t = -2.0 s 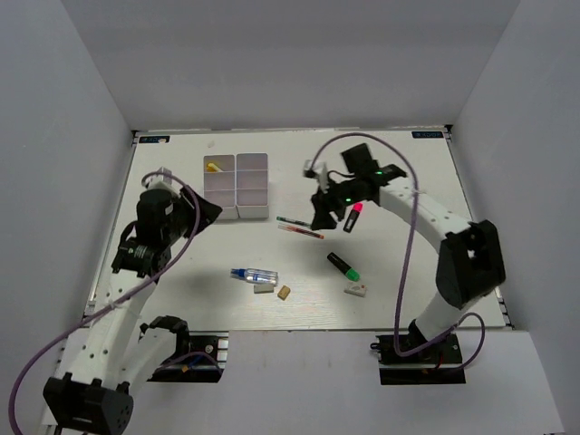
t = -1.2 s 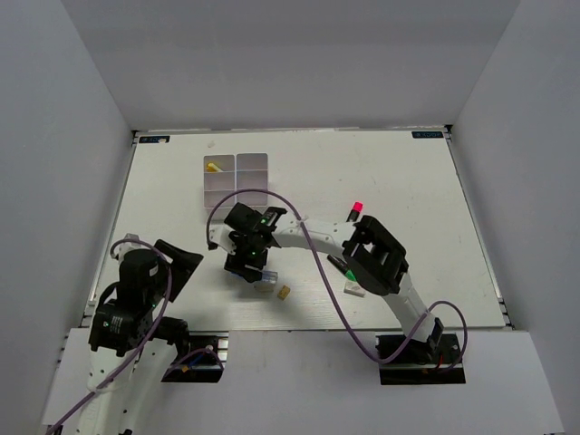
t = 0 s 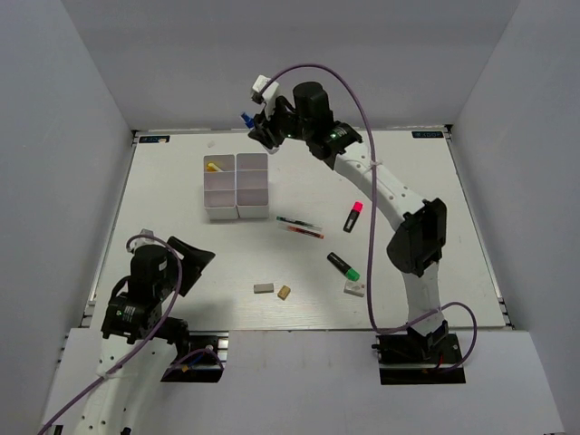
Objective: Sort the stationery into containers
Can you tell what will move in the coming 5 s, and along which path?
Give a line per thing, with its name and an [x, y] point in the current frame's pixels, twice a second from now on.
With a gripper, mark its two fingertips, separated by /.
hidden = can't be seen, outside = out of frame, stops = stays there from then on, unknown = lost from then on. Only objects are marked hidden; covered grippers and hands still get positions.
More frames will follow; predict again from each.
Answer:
clear bottle with blue cap: [260, 133] [249, 139] [249, 145] [251, 151] [257, 163] stops
pink-capped black highlighter: [353, 217] [353, 217] [353, 217] [353, 217] [353, 217] [353, 217] [353, 217] [353, 217] [351, 216] [334, 191] [317, 166]
robot's left gripper: [200, 271]/[212, 253] [201, 269]/[213, 252] [204, 272]/[216, 254] [206, 271]/[218, 253] [211, 268]/[223, 251] [228, 268]/[234, 256] [234, 266]/[249, 248] [228, 250]/[248, 237] [211, 248]/[233, 233] [186, 254]/[211, 238] [199, 253]/[216, 243]
robot's right gripper: [248, 134]/[254, 125] [239, 137]/[243, 129] [239, 143]/[243, 135] [242, 149]/[246, 141] [245, 158]/[251, 145] [270, 123]/[270, 123] [350, 186]/[363, 183] [354, 218]/[370, 216] [345, 216]/[363, 215] [350, 216]/[358, 216] [311, 166]/[316, 163]

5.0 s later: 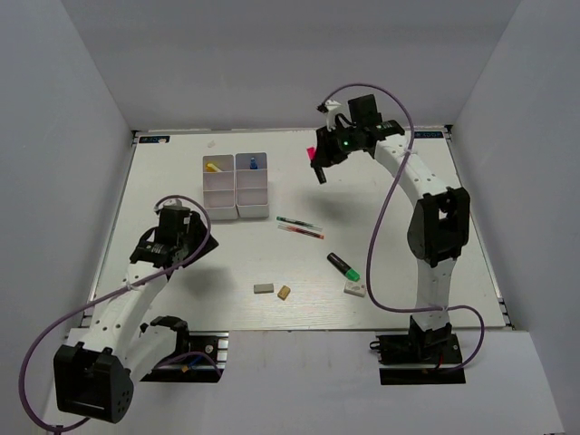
pink-capped black highlighter: [316, 165] [250, 160] [245, 170] [246, 216] [254, 276] [254, 276] [254, 276] [255, 277] [266, 212] [252, 178] hidden
robot's left gripper: [199, 253]/[216, 243] [203, 261]/[219, 250] [204, 264]/[223, 251] [213, 259]/[233, 246] [222, 254]/[235, 247] [244, 245]/[262, 244] [256, 263]/[274, 269] [256, 267]/[263, 270] [261, 199]/[270, 199] [242, 164]/[250, 162] [237, 157]/[244, 153]
robot's right gripper: [311, 165]/[316, 163] [247, 161]/[248, 154] [240, 166]/[242, 159] [245, 176]/[248, 164] [265, 159]/[267, 153] [297, 193]/[304, 183] [325, 196]/[336, 187] [337, 203]/[345, 197] [346, 217]/[346, 217] stops

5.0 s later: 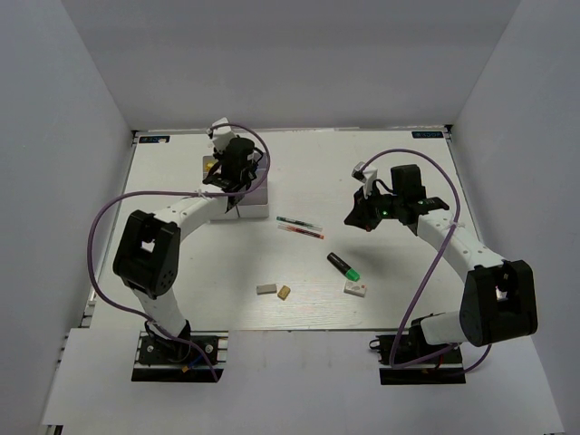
green-capped black highlighter: [343, 266] [343, 266] [343, 266] [344, 266] [344, 266] [343, 255] [320, 216] [273, 180] [249, 174] [247, 178] [247, 180]
robot's left gripper: [237, 157]/[244, 153] [234, 171]/[249, 164] [231, 151]/[250, 142] [216, 236]/[236, 228] [211, 253]/[231, 244] [209, 258]/[229, 248] [215, 257]/[234, 249] [220, 265]/[238, 258] [221, 266]/[239, 259] [223, 267]/[241, 260] [232, 262]/[251, 256]
robot's right gripper: [345, 221]/[345, 221] [345, 222]/[345, 221] [343, 248]/[348, 240] [333, 268]/[341, 255] [333, 261]/[341, 249] [338, 263]/[341, 257] [312, 224]/[315, 217] [253, 165]/[254, 158] [237, 166]/[236, 159] [238, 173]/[238, 166] [248, 188]/[249, 167]

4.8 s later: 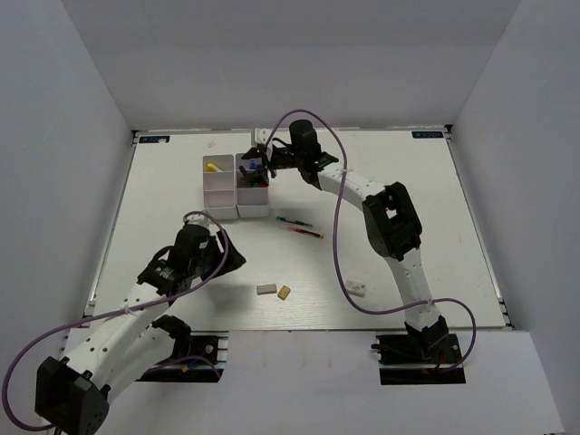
thin red pen: [301, 232] [301, 232] [301, 232] [301, 232] [301, 232] [300, 233] [296, 239] [291, 252] [289, 259] [280, 230] hidden
robot's left gripper: [225, 266]/[244, 259] [248, 251]/[255, 249] [285, 231]/[296, 237] [310, 222]/[317, 235] [312, 226]/[317, 238] [310, 230]/[314, 239] [304, 238]/[308, 247] [303, 252]/[304, 255] [303, 253]/[304, 254] [302, 222]/[304, 223] [234, 172]/[236, 171]
robot's right gripper: [241, 178]/[242, 160] [265, 157]/[266, 154] [325, 172]/[333, 163] [359, 193]/[360, 192] [369, 198]/[371, 197] [369, 200]/[371, 200] [368, 204]/[370, 203] stops

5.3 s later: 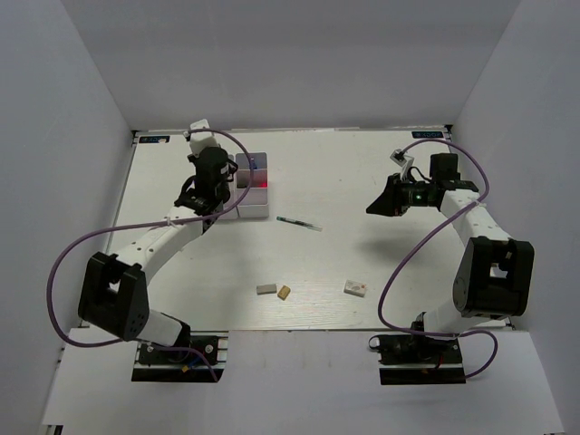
thin green pen: [299, 223] [299, 223] [299, 223] [299, 223] [299, 223] [299, 223] [299, 226] [313, 242] [288, 224] [225, 177] [210, 178]
robot's left gripper: [213, 154]/[215, 153] [199, 156]/[200, 155] [200, 162]/[209, 157] [202, 159]/[221, 151] [195, 218]/[215, 211] [191, 241]/[210, 232] [196, 245]/[216, 237] [200, 245]/[220, 237] [209, 255]/[228, 246] [206, 272]/[221, 256] [207, 276]/[222, 260]
robot's right gripper: [367, 210]/[368, 209] [367, 210]/[369, 209] [359, 218]/[365, 212] [331, 217]/[335, 207] [291, 212]/[297, 200] [290, 228]/[295, 216] [290, 229]/[293, 221] [314, 243]/[314, 242] [279, 195]/[279, 194] [219, 174]/[218, 172] [202, 171]/[202, 170]

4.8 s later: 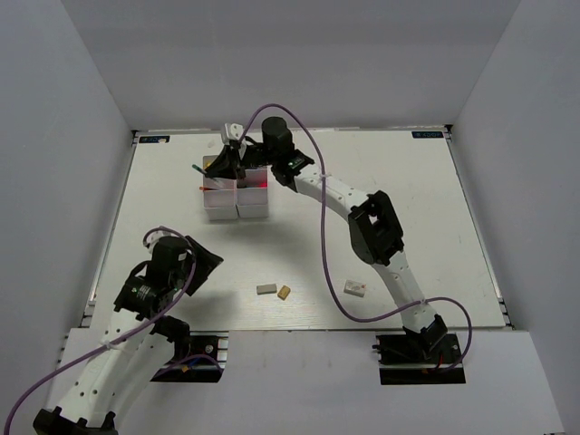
robot's left gripper: [206, 275]/[220, 259] [210, 280]/[225, 264] [219, 276]/[238, 264] [251, 258]/[260, 259] [275, 276]/[286, 285] [258, 278]/[271, 291] [262, 287]/[271, 297] [271, 291]/[272, 292] [276, 226]/[278, 227] [228, 188]/[230, 187] [216, 183]/[218, 182]
robot's right gripper: [205, 173]/[205, 172] [206, 177]/[206, 176] [214, 187]/[215, 170] [270, 125]/[270, 125] [329, 195]/[336, 187] [339, 196]/[346, 189] [343, 201]/[351, 194] [347, 201]/[355, 193] [355, 197]/[355, 197] [356, 214]/[356, 213] [355, 216]/[357, 215]

